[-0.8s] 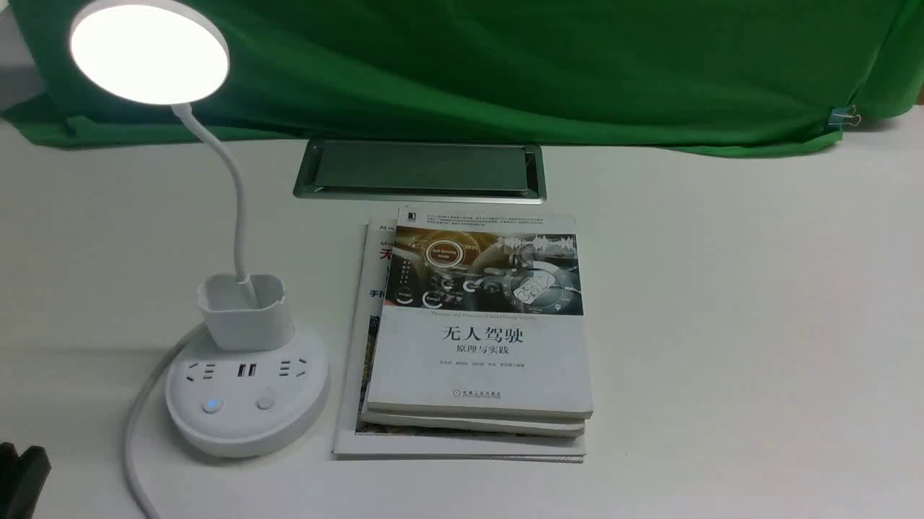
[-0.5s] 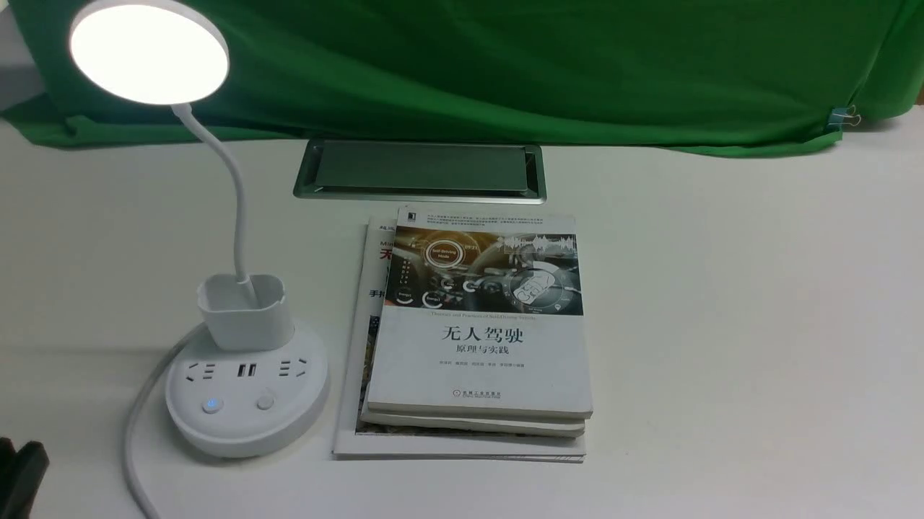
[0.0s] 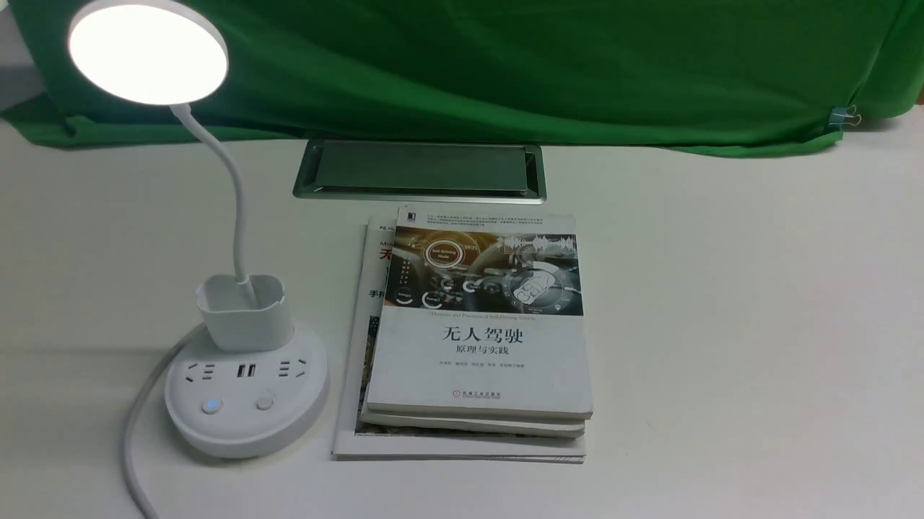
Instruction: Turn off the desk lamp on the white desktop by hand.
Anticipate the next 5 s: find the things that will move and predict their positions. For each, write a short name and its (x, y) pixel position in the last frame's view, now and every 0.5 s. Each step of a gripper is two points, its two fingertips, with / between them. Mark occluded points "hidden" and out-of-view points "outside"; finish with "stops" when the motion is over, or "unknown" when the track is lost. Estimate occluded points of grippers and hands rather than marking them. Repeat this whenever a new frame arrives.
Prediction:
robot's left gripper: outside outside (19, 185)/(47, 182) (262, 384)/(280, 387) (253, 349)/(271, 354) (270, 343)/(271, 343) (287, 395)/(288, 396) (271, 330)/(272, 330) (271, 394)/(272, 394) (217, 303)/(218, 303) outside

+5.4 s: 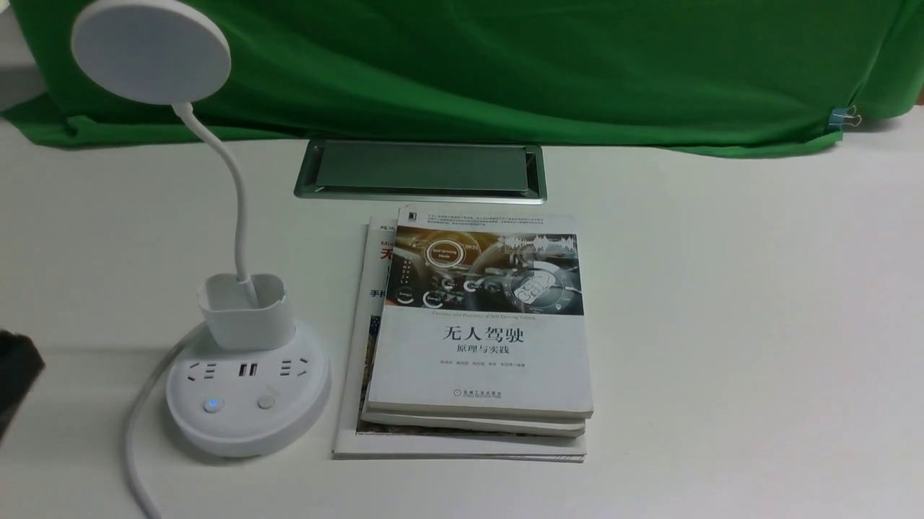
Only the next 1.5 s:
robot's left gripper: (19, 353)/(22, 354) (96, 509)/(99, 510) (75, 477)/(78, 478) (26, 467)/(30, 468)

